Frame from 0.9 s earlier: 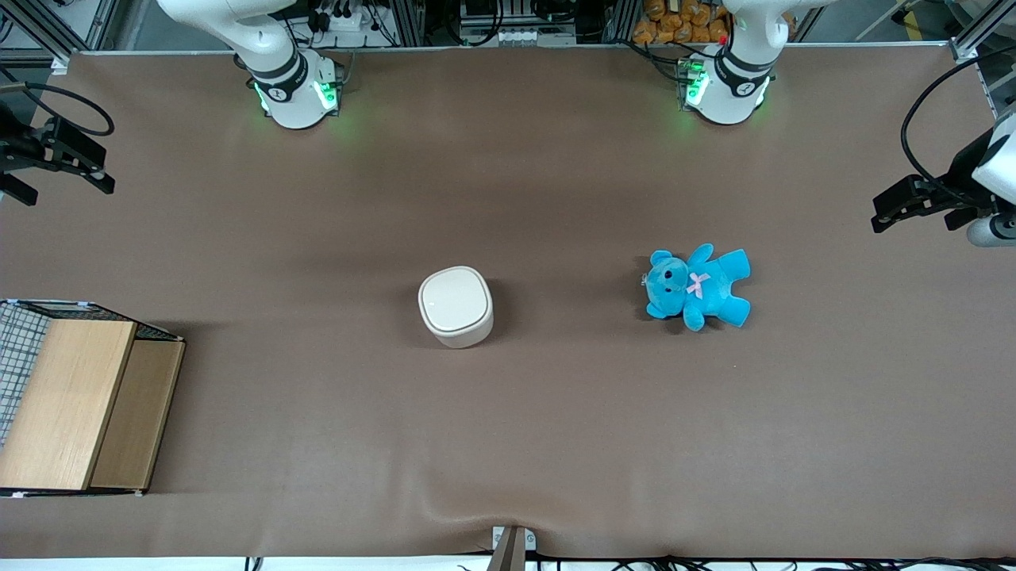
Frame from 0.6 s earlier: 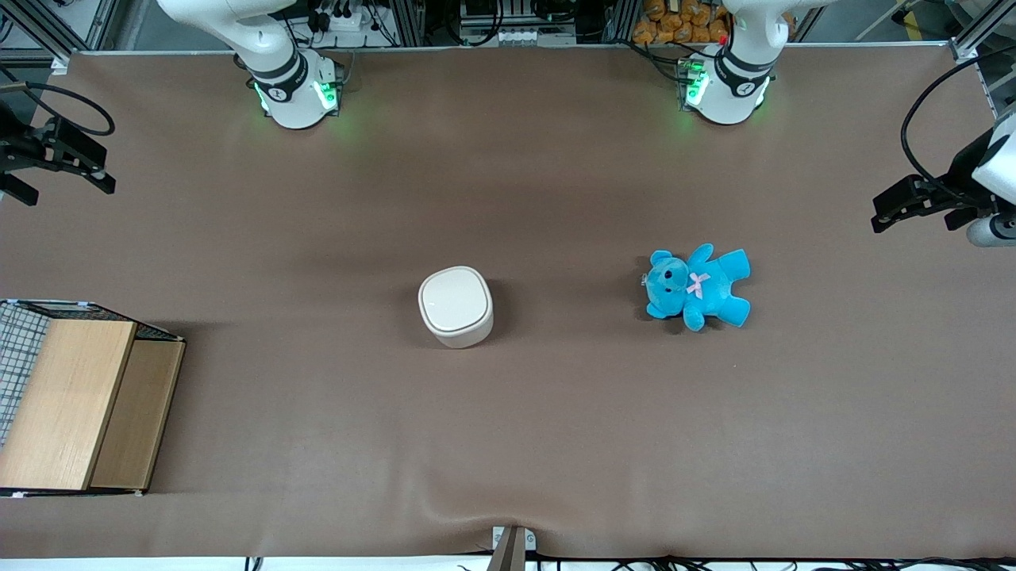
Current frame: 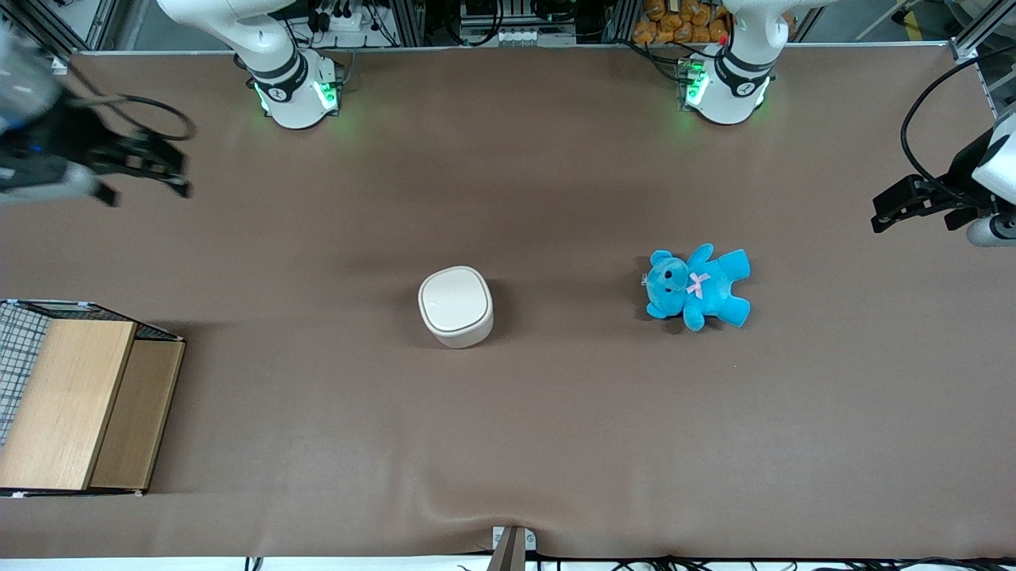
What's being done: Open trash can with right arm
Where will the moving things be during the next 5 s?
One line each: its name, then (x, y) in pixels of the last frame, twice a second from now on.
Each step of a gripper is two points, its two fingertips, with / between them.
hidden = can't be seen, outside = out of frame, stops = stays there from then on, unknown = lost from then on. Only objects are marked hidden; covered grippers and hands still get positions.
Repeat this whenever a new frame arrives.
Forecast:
gripper: (115, 202)/(182, 193) (285, 249)/(326, 246) (384, 294)/(389, 293) (416, 303)/(416, 303) (427, 304)/(427, 304) (427, 309)/(428, 309) (428, 311)/(429, 311) (425, 314)/(433, 313) (345, 302)/(389, 300) (173, 244)/(236, 244) (56, 213)/(127, 206)

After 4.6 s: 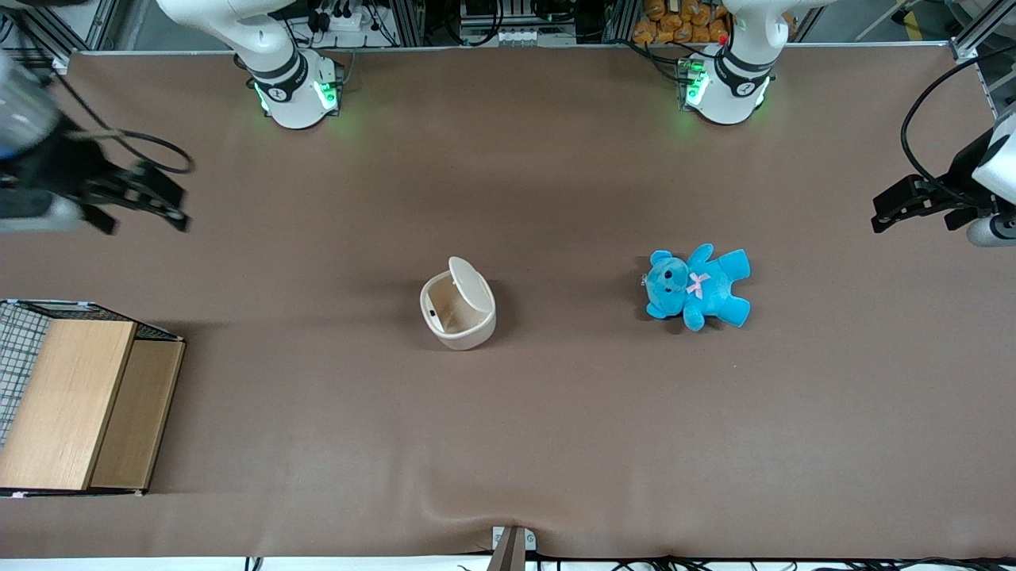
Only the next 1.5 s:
gripper: (126, 231)/(192, 229) (51, 213)/(122, 204) stops

